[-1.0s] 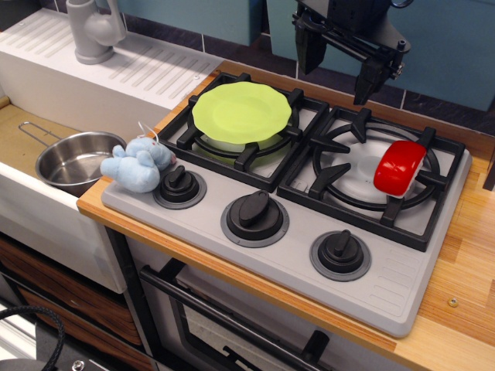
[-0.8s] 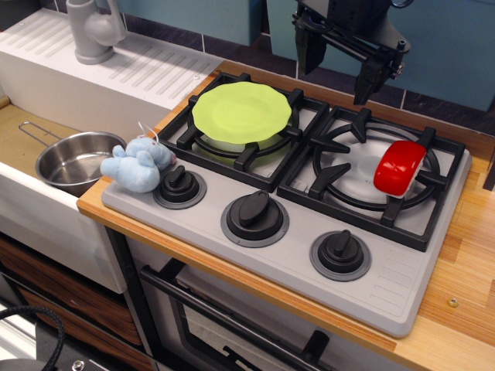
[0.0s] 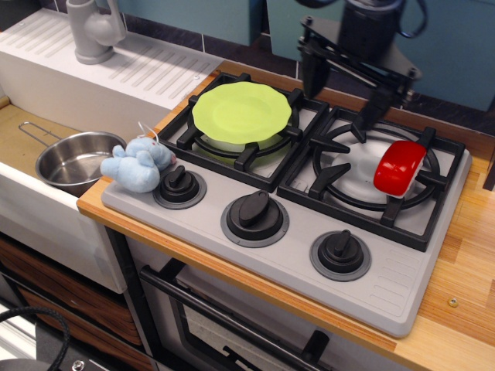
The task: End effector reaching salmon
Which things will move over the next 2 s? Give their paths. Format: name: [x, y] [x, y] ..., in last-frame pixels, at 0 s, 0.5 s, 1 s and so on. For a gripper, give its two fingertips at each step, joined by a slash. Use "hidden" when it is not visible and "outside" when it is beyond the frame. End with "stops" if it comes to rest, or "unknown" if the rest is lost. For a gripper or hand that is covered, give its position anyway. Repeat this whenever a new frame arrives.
black robot gripper: [311, 97]/[364, 129] [356, 98]/[416, 131] [392, 90]/[455, 122] [386, 115]/[447, 149] [371, 151]/[428, 186]

